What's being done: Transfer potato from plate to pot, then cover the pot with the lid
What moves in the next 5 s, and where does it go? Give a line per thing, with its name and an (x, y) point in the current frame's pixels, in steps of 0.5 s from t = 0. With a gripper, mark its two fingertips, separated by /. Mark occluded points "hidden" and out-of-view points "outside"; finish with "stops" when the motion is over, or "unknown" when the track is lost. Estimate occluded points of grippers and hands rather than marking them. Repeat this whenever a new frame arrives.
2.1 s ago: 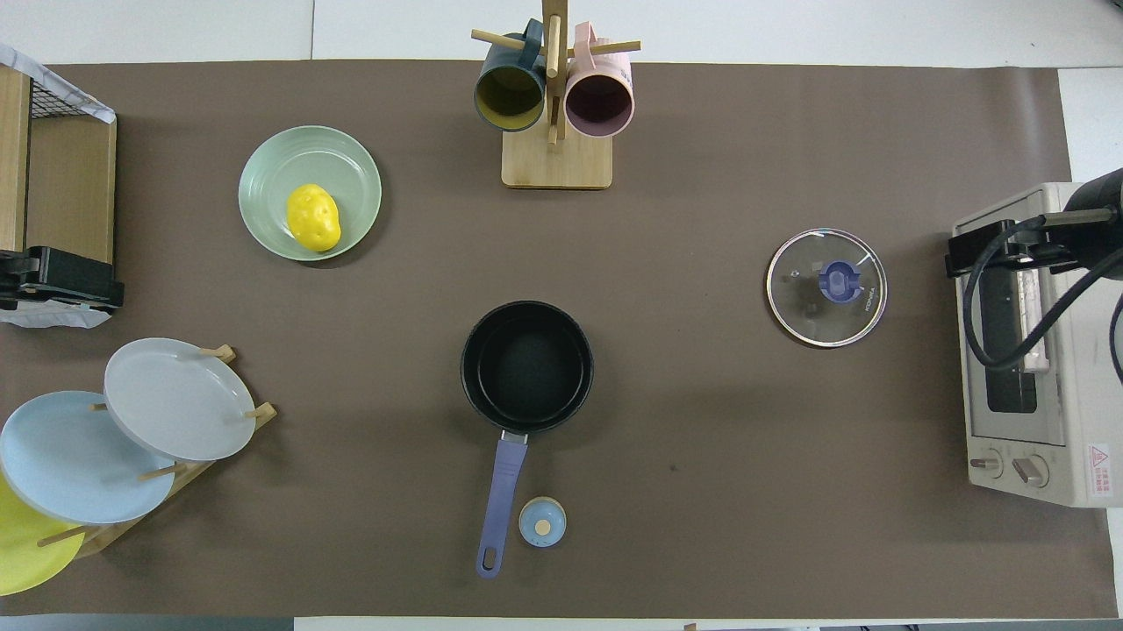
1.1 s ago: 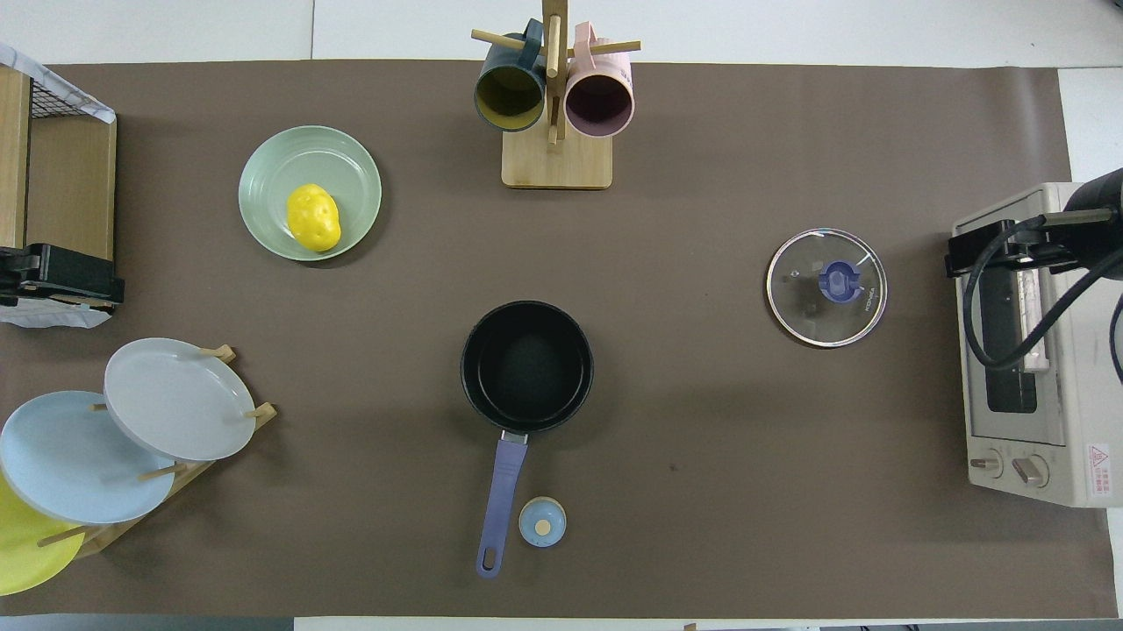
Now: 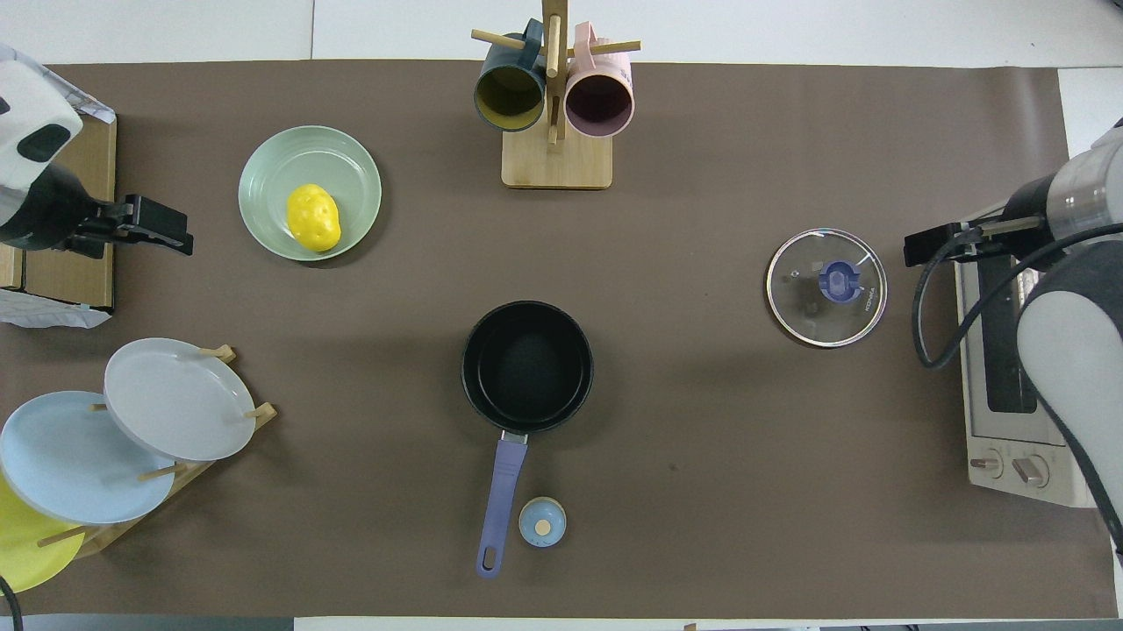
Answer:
yellow potato: (312, 217) (312, 217) (312, 217) (312, 218) (309, 218) (306, 216) (346, 263) (490, 367) (518, 379) (531, 377) (530, 380)
glass lid with blue knob: (826, 287) (826, 287) (826, 287) (826, 287) (826, 287) (826, 287) (826, 286) (817, 282) (803, 277) (702, 274) (676, 280)
robot's left gripper: (182, 242)/(98, 247) (280, 188)/(215, 195) (317, 189)/(255, 198) (329, 197)/(268, 207) (328, 204)/(280, 212) (311, 180)/(266, 189) (383, 244)/(325, 259) (518, 340)/(468, 345) (537, 345)/(491, 347) (550, 352)/(506, 352) (552, 365)/(510, 364)
robot's right gripper: (1000, 244)/(913, 255) (900, 244)/(833, 259) (866, 257)/(802, 276) (877, 263)/(818, 284) (866, 264)/(808, 285) (865, 267)/(807, 289) (855, 275)/(816, 291) (846, 273)/(808, 288) (807, 255)/(767, 269) (731, 260)/(686, 272) (707, 269)/(660, 280)

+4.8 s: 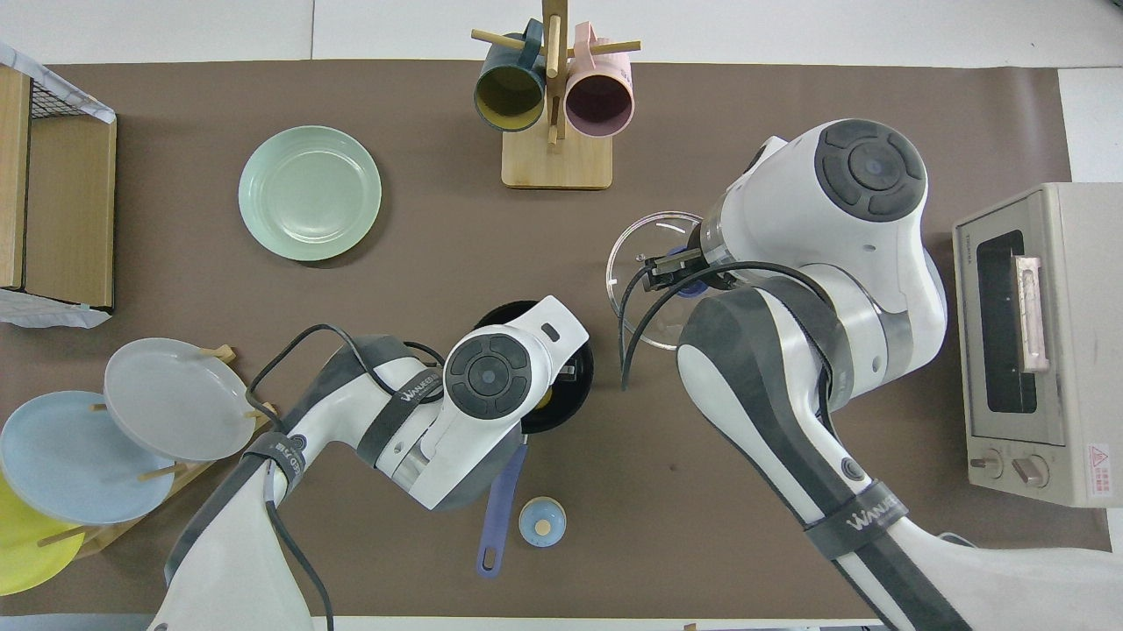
glass lid with blue knob: (676, 280) (677, 280) (675, 281) (623, 300) (553, 336) (529, 353) (526, 363) stops
robot's left gripper: (549, 362)/(507, 361) (554, 366)/(509, 364) (528, 337)/(460, 337) (344, 273)/(260, 281) (132, 269)/(36, 274) (106, 278)/(4, 281) (129, 293)/(32, 294) (125, 295)/(27, 294) (114, 294)/(14, 296) (114, 287)/(15, 292) (117, 285)/(18, 292)
robot's right gripper: (705, 270)/(658, 280) (707, 269)/(660, 280) (706, 270)/(659, 280) (660, 288)/(612, 297) (558, 348)/(508, 354) (547, 355)/(498, 361) (548, 361)/(501, 367) (549, 364)/(502, 369) (554, 362)/(501, 369) (562, 356)/(492, 365) (667, 280)/(584, 282)

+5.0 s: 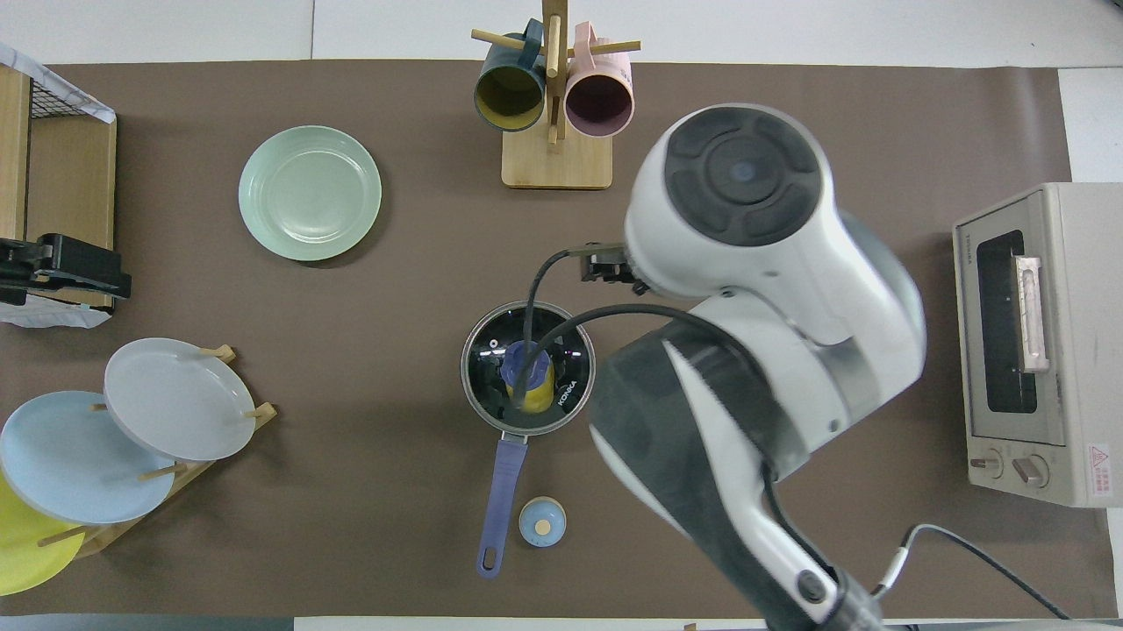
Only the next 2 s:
robot's right gripper: (690, 273)/(605, 274) (954, 262)/(854, 263) (996, 278)/(898, 275) (1007, 282)/(910, 282) (1047, 277)/(949, 272)

